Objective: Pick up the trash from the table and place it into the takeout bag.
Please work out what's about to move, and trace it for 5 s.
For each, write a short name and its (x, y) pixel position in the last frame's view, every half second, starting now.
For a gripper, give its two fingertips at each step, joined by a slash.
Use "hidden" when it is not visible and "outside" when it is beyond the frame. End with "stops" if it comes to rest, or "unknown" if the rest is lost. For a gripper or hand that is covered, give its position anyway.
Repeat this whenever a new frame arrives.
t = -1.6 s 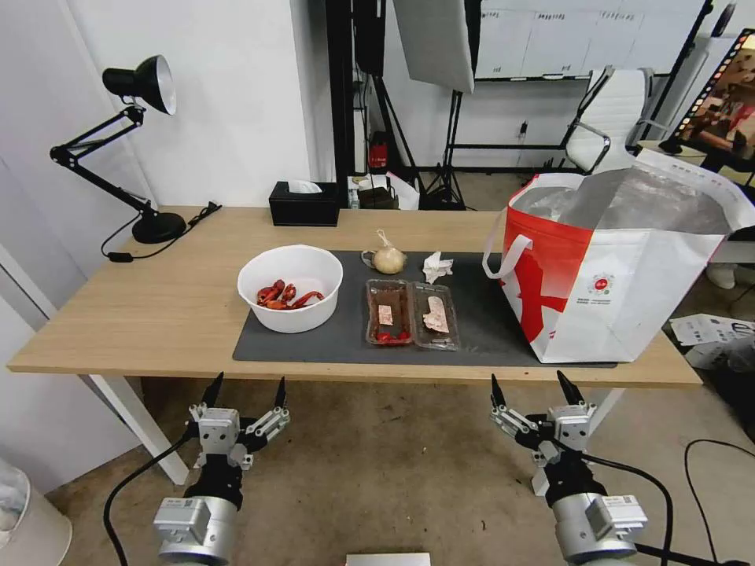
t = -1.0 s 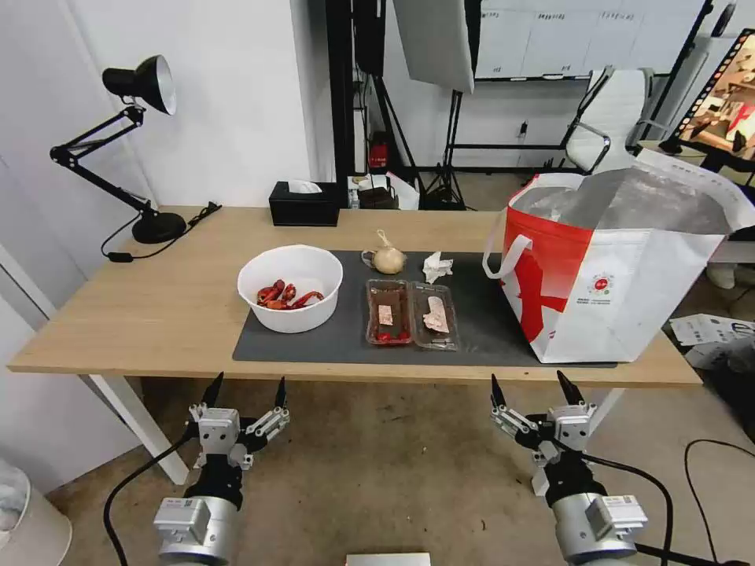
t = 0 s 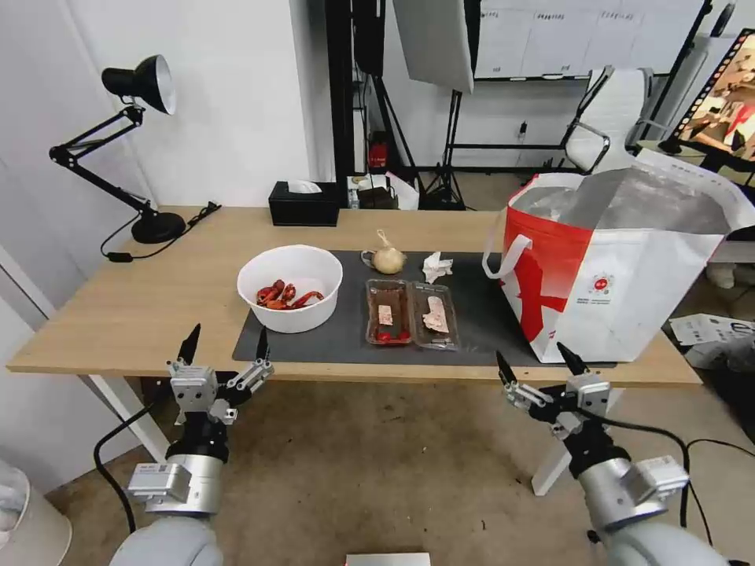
robot's left gripper: (196, 329)/(265, 329) (203, 335)/(270, 336) (205, 336)/(272, 337) (205, 338)/(272, 339) (205, 338)/(272, 339) (205, 339)/(272, 341) (201, 343)/(268, 343) (188, 351)/(256, 352) (184, 357)/(253, 357) stops
robot's right gripper: (560, 346)/(500, 355) (553, 333)/(496, 344) (551, 335)/(494, 345) (551, 335)/(494, 345) (550, 336)/(493, 347) (545, 338)/(489, 349) (455, 354)/(430, 325) (414, 355)/(398, 315) (409, 348)/(394, 307) stops

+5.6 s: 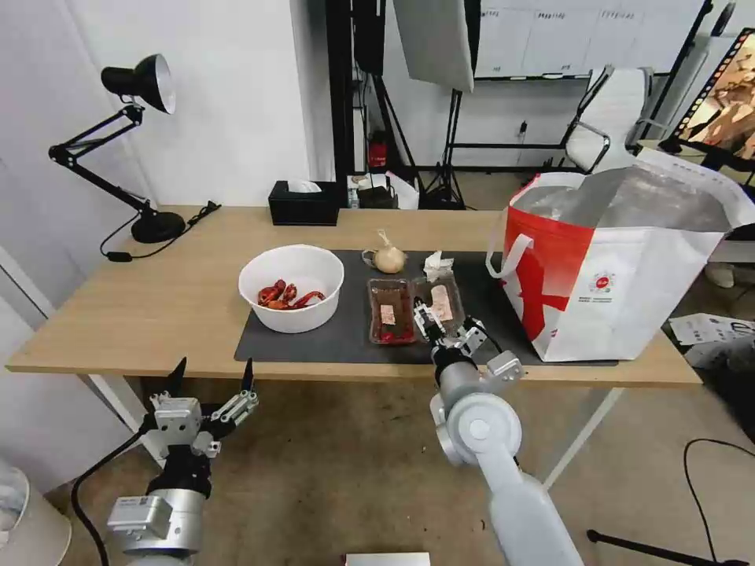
clear plastic clamshell food container: (416, 310) (405, 310) (393, 310) (391, 309) stops
robot's left gripper: (182, 363)/(251, 361) (178, 364)/(248, 362) (175, 365)/(246, 363) (174, 361)/(245, 360) (193, 363)/(260, 361) (240, 366)/(296, 363) (290, 361)/(327, 345) (314, 338)/(341, 314) (332, 330)/(359, 305) (355, 326)/(383, 301) (360, 330)/(390, 308)
robot's right gripper: (437, 335)/(416, 300) (424, 295)/(395, 270) (392, 321)/(365, 290) (412, 236)/(376, 243) (401, 265)/(392, 271) (399, 282)/(399, 282) (389, 284)/(389, 285) stops

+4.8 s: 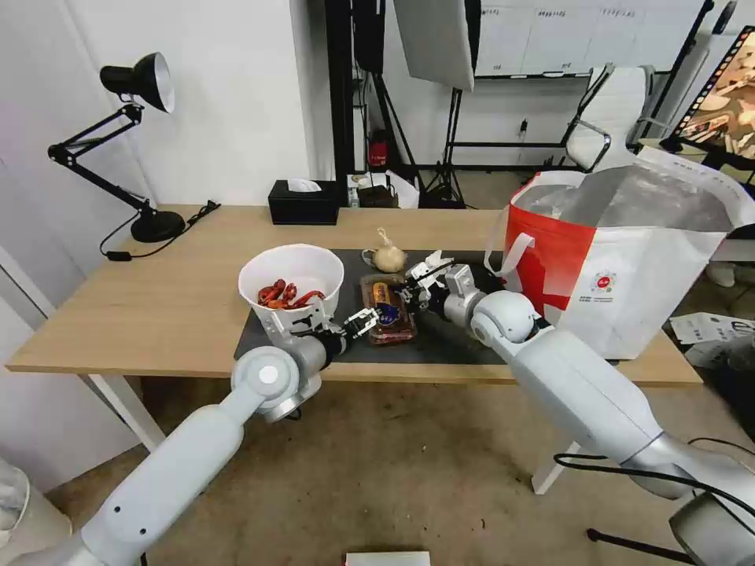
clear plastic clamshell food container: (387, 308) (387, 308) (387, 308) (385, 298) (407, 231) (505, 108) (601, 138) (598, 163) hidden hidden hidden
robot's left gripper: (354, 331)/(384, 308) (364, 327)/(388, 309) (370, 321)/(377, 316) (379, 308)/(379, 308) (379, 238)/(379, 238) (497, 110)/(497, 110) (574, 160)/(574, 161) (567, 174)/(567, 175) (549, 164)/(572, 191) (474, 159)/(521, 197) (293, 267)/(344, 298)
robot's right gripper: (391, 287)/(391, 287) (391, 287)/(391, 287) (391, 289)/(390, 289) (409, 241)/(402, 244) (508, 300)/(472, 313) (552, 347)/(497, 359) (547, 355)/(492, 368) (541, 353)/(487, 367) (536, 356)/(483, 370) (566, 338)/(505, 348) (583, 338)/(520, 344)

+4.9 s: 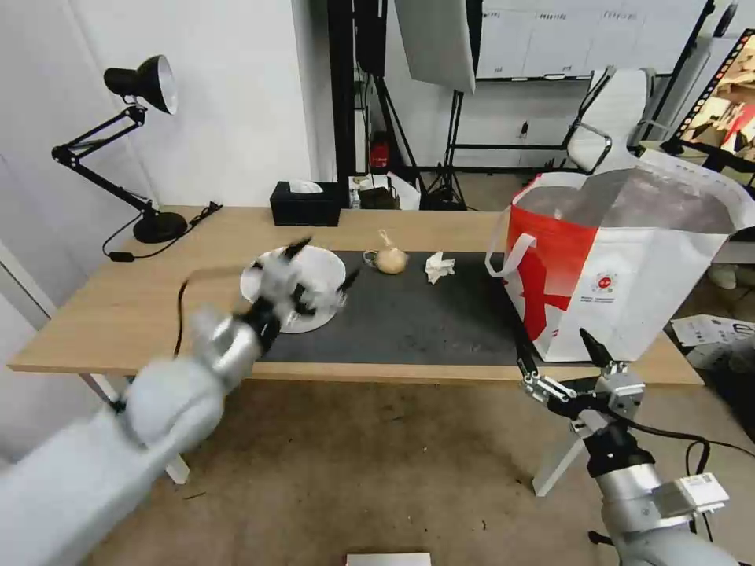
robot's left gripper: (304, 247)/(354, 279) (250, 347)/(303, 368) (243, 365)/(296, 383) (244, 365)/(297, 383) (242, 363)/(294, 380) (236, 358)/(289, 374) (230, 357)/(284, 371) (228, 362)/(282, 374) stops
robot's right gripper: (582, 334)/(518, 341) (582, 365)/(523, 371) (559, 388)/(505, 399) (551, 392)/(499, 405) (540, 390)/(489, 405) (476, 328)/(432, 350) (450, 277)/(407, 288) (469, 250)/(425, 250) (462, 262)/(420, 261) (460, 259)/(420, 258) (452, 262)/(416, 262)

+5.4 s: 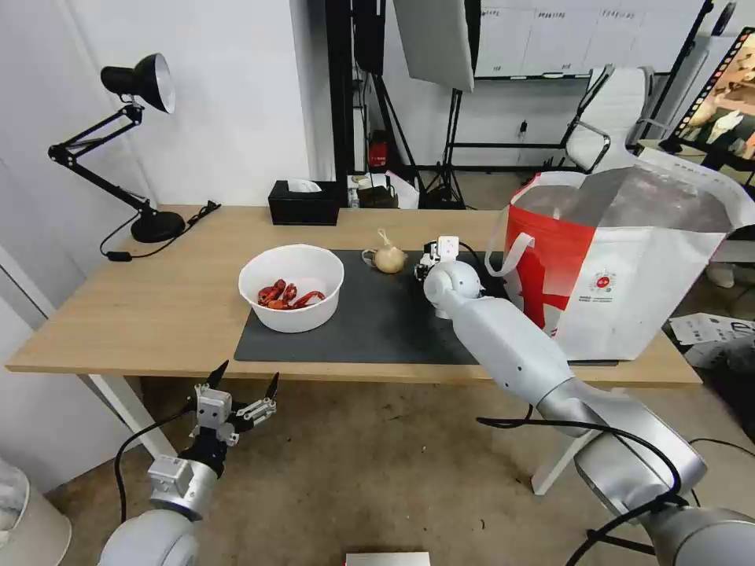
crumpled white tissue: hidden hidden hidden (503, 186) (589, 138) (608, 169) hidden hidden hidden hidden hidden
robot's left gripper: (225, 364)/(278, 375) (230, 363)/(282, 375) (228, 359)/(282, 370) (227, 362)/(282, 373) (226, 359)/(281, 371) (227, 357)/(283, 369) (227, 356)/(283, 368) (224, 348)/(281, 360) (212, 350)/(270, 361) (218, 355)/(274, 365) (220, 356)/(277, 366)
robot's right gripper: (442, 269)/(422, 268) (440, 267)/(439, 267) (457, 246)/(457, 246) (499, 194)/(498, 194) (607, 163)/(607, 163) (629, 183)/(600, 183) (648, 185)/(583, 184) (561, 190)/(506, 194) (507, 278)/(460, 294) (522, 356)/(474, 369) (519, 357)/(471, 369)

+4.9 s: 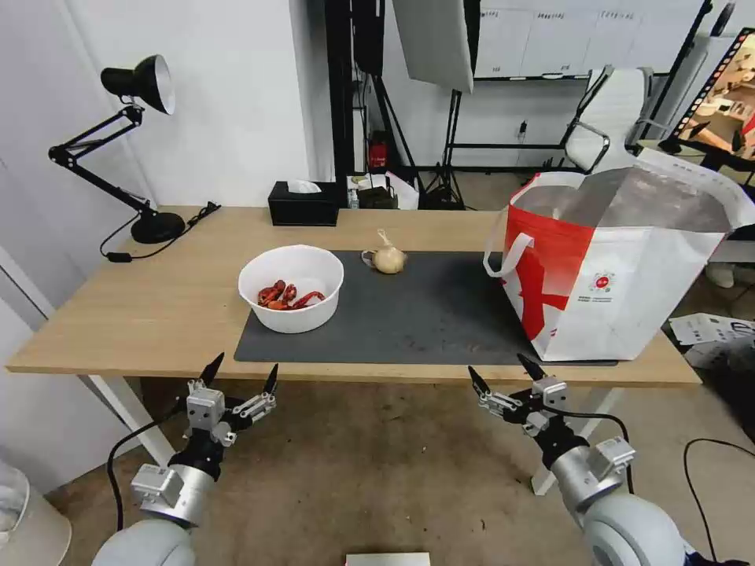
small knotted bag of tan sauce: (387, 258) (387, 258) (387, 258) (387, 258) (387, 258) (387, 258) (388, 257) (398, 228) (470, 171) (546, 163) (589, 180)
robot's right gripper: (519, 356)/(471, 368) (516, 360)/(468, 373) (491, 318)/(445, 337) (433, 241)/(393, 253) (403, 234)/(366, 245) (405, 249)/(369, 259) (401, 257)/(378, 264) (401, 243)/(396, 244) (483, 159)/(478, 160) (585, 174)/(580, 174) (614, 187)/(588, 189)

